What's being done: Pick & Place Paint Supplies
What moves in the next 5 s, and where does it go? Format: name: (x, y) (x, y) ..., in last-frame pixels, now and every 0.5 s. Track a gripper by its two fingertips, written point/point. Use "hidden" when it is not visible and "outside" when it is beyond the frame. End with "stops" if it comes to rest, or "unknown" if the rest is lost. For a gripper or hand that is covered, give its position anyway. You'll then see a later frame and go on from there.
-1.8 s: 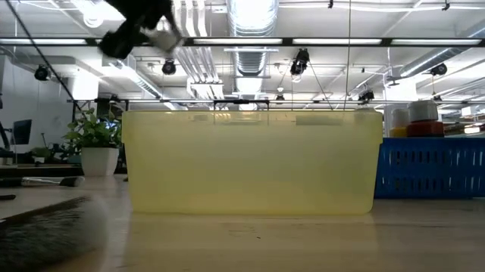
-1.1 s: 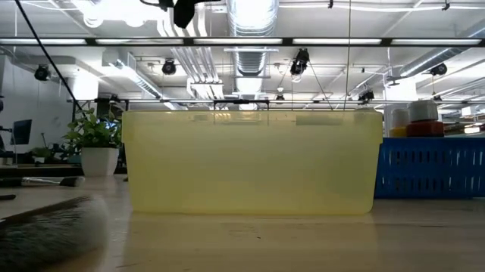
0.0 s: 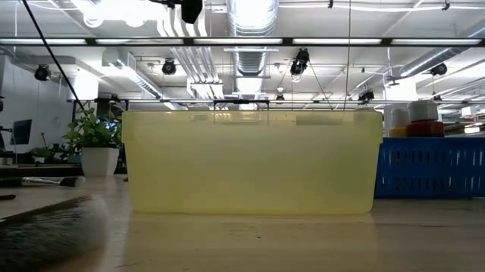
black paint bottle with white cap: (192, 5) (189, 5) (233, 1) (324, 13) (386, 21) (393, 77) (395, 102) (394, 119) (394, 137) (391, 144) (387, 147)
robot's left gripper: outside outside (215, 11)/outside (187, 25)/outside (185, 31)/(201, 3) stops
robot's right gripper: outside outside outside outside outside (398, 49)/(386, 58) (397, 83)/(386, 89) (389, 101)/(379, 105) (393, 104)/(382, 109) (396, 105)/(379, 111) (388, 61)/(367, 75)

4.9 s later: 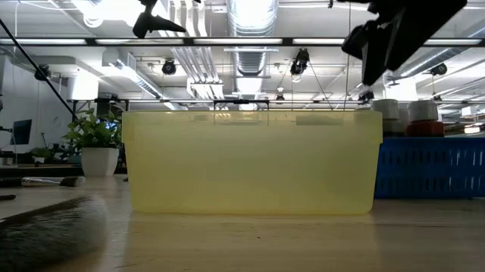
thin black paintbrush: hidden hidden hidden hidden hidden hidden hidden hidden (306, 56) (291, 90) (288, 106)
robot's left gripper: (186, 31)/(201, 3) (188, 30)/(202, 1) (189, 35)/(203, 8) (187, 37)/(203, 11) (187, 38)/(203, 11) (187, 38)/(203, 11) (187, 38)/(203, 11) (186, 39)/(203, 12) (186, 39)/(202, 14) (187, 38)/(203, 11) (178, 48)/(195, 23)
robot's right gripper: (389, 74)/(368, 86) (365, 42)/(354, 49) (321, 86)/(312, 87) (313, 151)/(301, 149) (312, 171)/(302, 168) (308, 174)/(297, 171) (306, 179)/(304, 179) (289, 136)/(289, 136) (281, 30)/(281, 30) (264, 48)/(264, 48) (269, 75)/(269, 75)

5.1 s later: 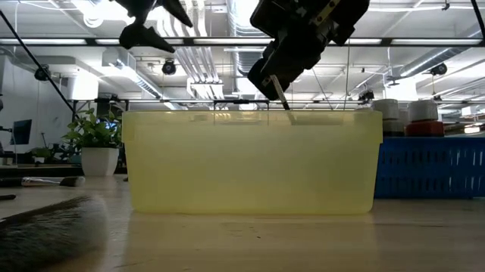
thin black paintbrush: (140, 180) (140, 180) (140, 180) (140, 180) (140, 180) hidden hidden (161, 92) (197, 80) (241, 99) hidden
robot's left gripper: (175, 52)/(192, 27) (146, 77)/(166, 59) (115, 137)/(143, 127) (115, 169)/(143, 160) (120, 180)/(146, 173) (121, 181)/(130, 179) (125, 178)/(126, 178) (162, 109)/(162, 108) (179, 61)/(179, 61) (235, 85)/(237, 81) (248, 52)/(258, 29)
robot's right gripper: (269, 73)/(269, 73) (272, 72)/(261, 84) (273, 59)/(259, 75) (276, 59)/(262, 74) (276, 59)/(262, 75) (282, 62)/(268, 78) (282, 62)/(268, 78) (288, 65)/(274, 82) (317, 63)/(301, 78) (344, 30)/(326, 46) (357, 28)/(339, 42)

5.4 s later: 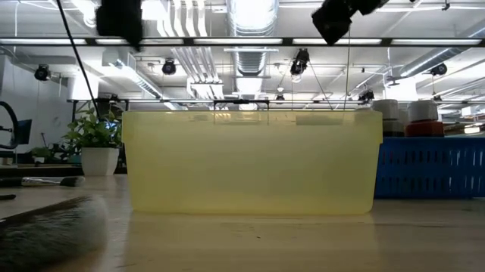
medium brush with silver ferrule: (32, 182) (32, 182) (31, 182) (29, 182) (42, 177) (50, 174) hidden hidden hidden hidden hidden
robot's left gripper: (143, 52)/(146, 40) (65, 115)/(55, 112) (49, 167)/(38, 168) (56, 178)/(47, 179) (43, 186)/(39, 187) (139, 125)/(139, 123) (235, 63)/(236, 59) (261, 107)/(269, 95) (208, 66)/(210, 48) (31, 84)/(16, 66) outside
robot's right gripper: outside/(316, 18) outside outside outside outside outside/(302, 1) outside outside stops

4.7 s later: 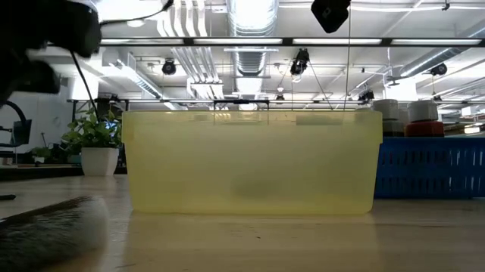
dark brush with orange tip: hidden hidden hidden (11, 159) (95, 92) (202, 74) hidden hidden hidden hidden hidden
robot's left gripper: outside outside outside outside (133, 69)/(133, 69) (239, 49)/(239, 49) (269, 110)/(269, 109) (267, 106)/(274, 96) (235, 53)/(239, 37) (79, 20)/outside (1, 120)/outside
robot's right gripper: outside outside outside outside/(311, 2) outside/(311, 1) outside/(314, 6) outside/(318, 12) outside/(322, 8) outside outside outside

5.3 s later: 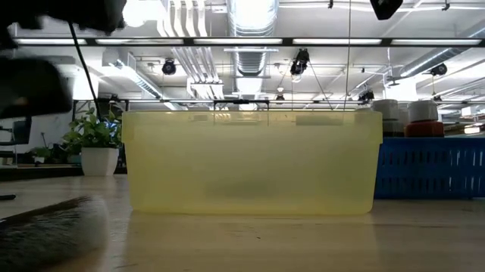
large fluffy brush: (45, 236) (47, 228) (47, 217) (47, 213) (47, 211) (41, 210) (36, 209) (35, 206) (34, 204) (40, 203) (44, 202)
robot's left gripper: outside outside outside outside outside outside outside (38, 143)/(35, 138) (57, 169)/(41, 164) (54, 195)/(32, 193) (73, 206)/(63, 205)

